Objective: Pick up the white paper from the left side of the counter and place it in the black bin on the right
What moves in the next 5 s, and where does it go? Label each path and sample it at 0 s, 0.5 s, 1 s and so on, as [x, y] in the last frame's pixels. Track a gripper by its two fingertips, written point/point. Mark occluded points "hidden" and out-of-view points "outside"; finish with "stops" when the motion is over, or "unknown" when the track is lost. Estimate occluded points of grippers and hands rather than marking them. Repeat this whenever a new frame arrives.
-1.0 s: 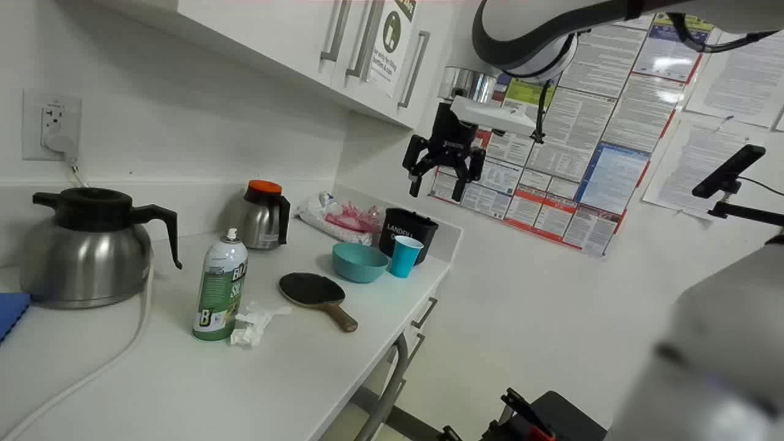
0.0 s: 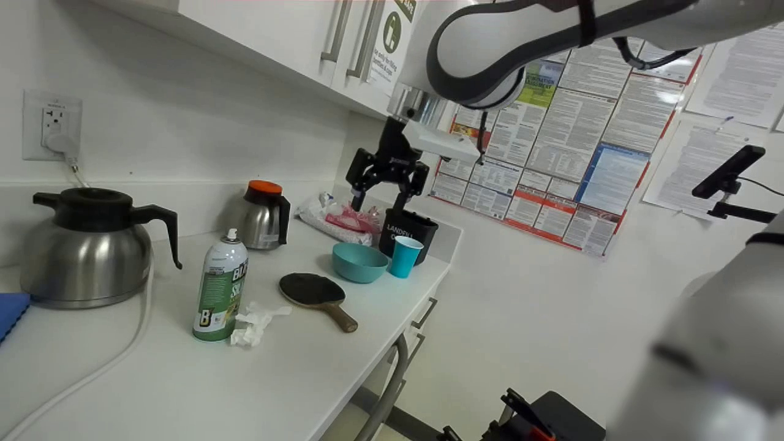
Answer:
crumpled white paper: [254, 325] [254, 325] [254, 325] [254, 325] [254, 325] [254, 325] [254, 328] [269, 316] [309, 265] [358, 221] [366, 212]
gripper: [394, 211]/[356, 208] [352, 245]/[315, 249] [351, 246]/[314, 249] [333, 272]/[295, 272] [311, 301]/[272, 300] [289, 315]/[256, 314] [267, 321]/[257, 321] [266, 318]/[265, 318] [313, 256]/[312, 256] [366, 210]/[365, 210] [370, 206]/[369, 206]

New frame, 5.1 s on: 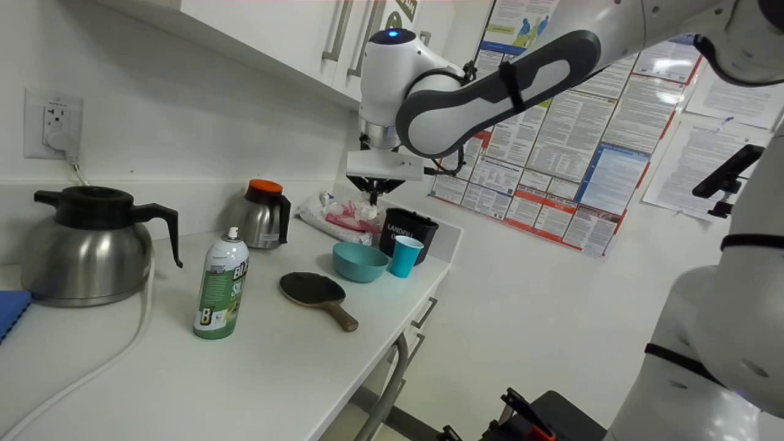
crumpled white paper: [366, 211] [384, 185] [394, 181] [403, 181] [412, 185] [425, 192] [426, 197] [426, 201] [425, 207] [421, 214] hidden
gripper: [372, 201]/[371, 201] [391, 176]/[390, 176] [400, 173]/[400, 173] [406, 175]/[405, 175] [421, 177]/[420, 177] [426, 193]/[426, 193] [421, 199]/[416, 197] [431, 197]/[414, 191] [433, 198]/[411, 190] [426, 212]/[405, 205] [430, 220]/[409, 214]

